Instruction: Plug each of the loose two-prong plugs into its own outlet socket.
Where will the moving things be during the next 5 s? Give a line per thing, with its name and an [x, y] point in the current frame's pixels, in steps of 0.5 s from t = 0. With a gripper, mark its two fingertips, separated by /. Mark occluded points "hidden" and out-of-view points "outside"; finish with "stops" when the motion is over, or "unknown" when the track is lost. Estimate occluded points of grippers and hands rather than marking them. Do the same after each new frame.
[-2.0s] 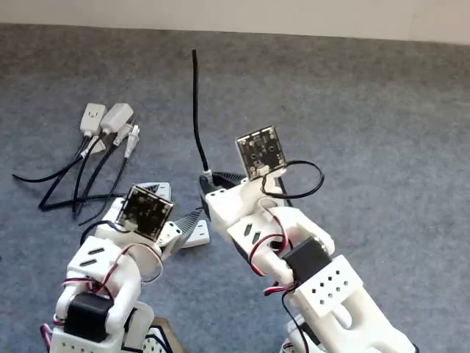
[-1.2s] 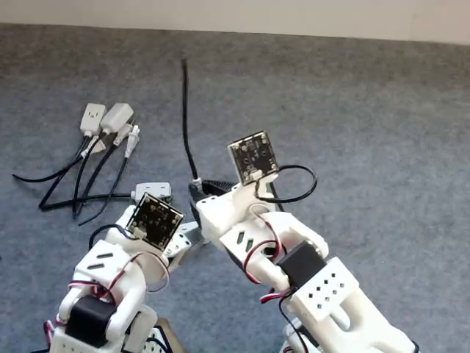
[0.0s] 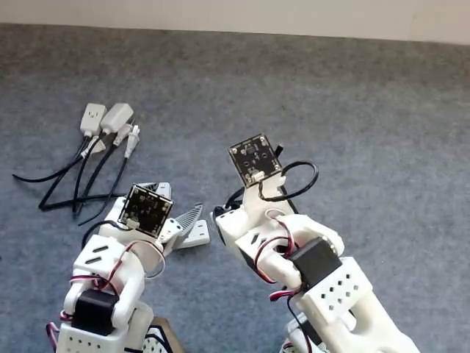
white two-prong plug with black cord: [221, 211] [217, 207] [206, 213] [206, 215] [229, 214] [201, 207] [200, 212] [197, 221] hidden hidden hidden
left gripper: [159, 184]/[202, 204] [167, 193]/[208, 214] [171, 188]/[206, 223] [170, 188]/[205, 222] [161, 190]/[202, 226] [105, 188]/[145, 208] [68, 199]/[91, 210] [44, 201]/[67, 212] [46, 204]/[70, 215] [49, 207]/[72, 220] [50, 207]/[72, 221]
right gripper: [214, 211]/[222, 206] [211, 203]/[220, 198] [201, 213]/[211, 205] [205, 220]/[214, 211] [225, 221]/[233, 211] [205, 216]/[210, 203] [202, 221]/[205, 207] [197, 230]/[200, 216] [196, 230]/[199, 217] stops

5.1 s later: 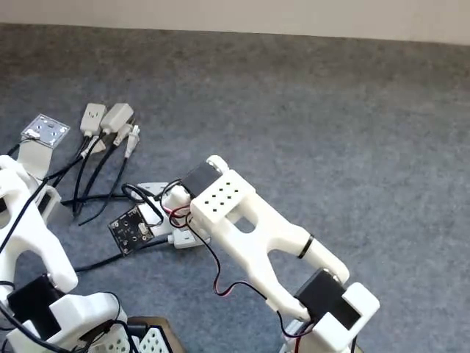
white outlet socket with black cord: [189, 234] [190, 234] [190, 234] [189, 227] [191, 227] [191, 227] [191, 227] [188, 229] [182, 225] hidden hidden
left gripper: [50, 207]/[72, 221] [50, 207]/[72, 221] [50, 207]/[72, 221] [50, 207]/[72, 221] [59, 200]/[79, 216] [115, 169]/[133, 188] [181, 207]/[204, 229] [185, 223]/[198, 245] [177, 219]/[187, 238] outside outside
right gripper: [195, 234]/[198, 221] [198, 233]/[201, 220] [198, 234]/[201, 221] [198, 224]/[195, 204] [178, 156]/[192, 137] [296, 149]/[318, 143] [309, 230]/[326, 224] [304, 255]/[319, 250] [296, 265]/[310, 260] [294, 269]/[309, 263] [291, 271]/[306, 265]

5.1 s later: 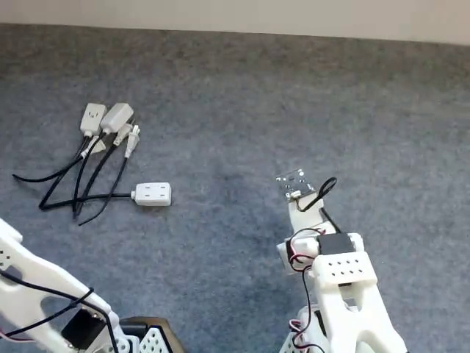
white outlet socket with black cord: [152, 194] [152, 194] [152, 194] [152, 194] [152, 194] [152, 193] [152, 192] [153, 197] [153, 198] [164, 213] [184, 246]
left gripper: outside outside outside outside [69, 138]/[94, 154] [120, 163]/[134, 188] [148, 180]/[154, 210] [149, 182]/[154, 206] [150, 185]/[155, 212] [157, 203]/[162, 228] [177, 235]/[181, 259]

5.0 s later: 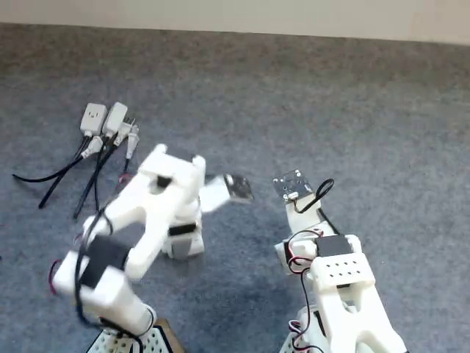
white outlet socket with black cord: [184, 246] [178, 245] [170, 233] [171, 232] [179, 245] stops
white two-prong plug with black cord: [132, 141] [132, 141] hidden [132, 141] [132, 141] [132, 141] [134, 142] [137, 142] [140, 143] [141, 146] hidden
left gripper: [177, 235]/[181, 259] [159, 227]/[167, 251] [123, 193]/[140, 209] [141, 209]/[154, 226] [163, 233]/[172, 254] [153, 217]/[165, 238] [139, 187]/[155, 205] [135, 168]/[151, 184] [131, 149]/[148, 162] [137, 144]/[150, 151] [192, 142]/[203, 151]

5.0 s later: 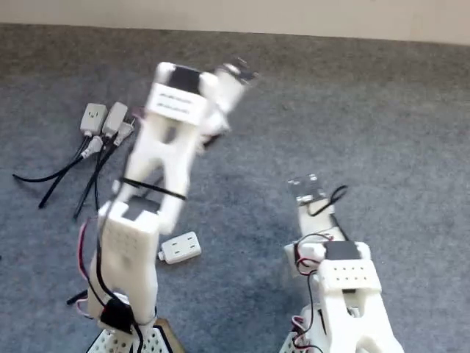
left gripper: [192, 142]/[203, 151] [272, 214]/[277, 227] [258, 203]/[265, 219] [169, 178]/[183, 192] [88, 187]/[108, 196] [84, 235]/[106, 240] [88, 255]/[110, 259] [88, 255]/[110, 259] [87, 252]/[110, 256] [82, 238]/[107, 242] [87, 215]/[116, 223]
right gripper: [292, 271]/[309, 265] [342, 224]/[352, 220] [347, 227]/[358, 223] [319, 230]/[333, 223] [282, 234]/[294, 219] [269, 239]/[274, 215] [273, 242]/[277, 219] [274, 238]/[276, 223] [269, 229]/[272, 216] [245, 180]/[252, 169] [232, 149]/[243, 141]

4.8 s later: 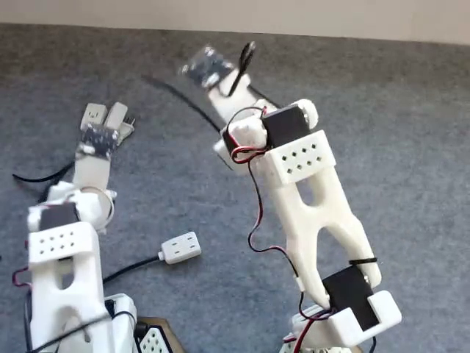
white two-prong plug with black cord: hidden hidden [244, 166] [232, 190] [213, 206] hidden hidden hidden hidden hidden hidden
left gripper: [79, 229]/[105, 234] [99, 195]/[133, 206] [131, 184]/[173, 202] [165, 196]/[212, 224] [177, 192]/[214, 234] [173, 194]/[211, 230] [167, 192]/[209, 216] [121, 189]/[157, 208] [65, 186]/[92, 202] [33, 186]/[54, 202] [38, 192]/[58, 209]
right gripper: [230, 150]/[239, 140] [236, 148]/[248, 142] [235, 159]/[248, 155] [222, 182]/[235, 178] [203, 198]/[215, 192] [204, 214]/[214, 206] [221, 224]/[230, 215] [213, 225]/[221, 215] [199, 225]/[205, 213] [189, 228]/[194, 216] [185, 237]/[190, 225]

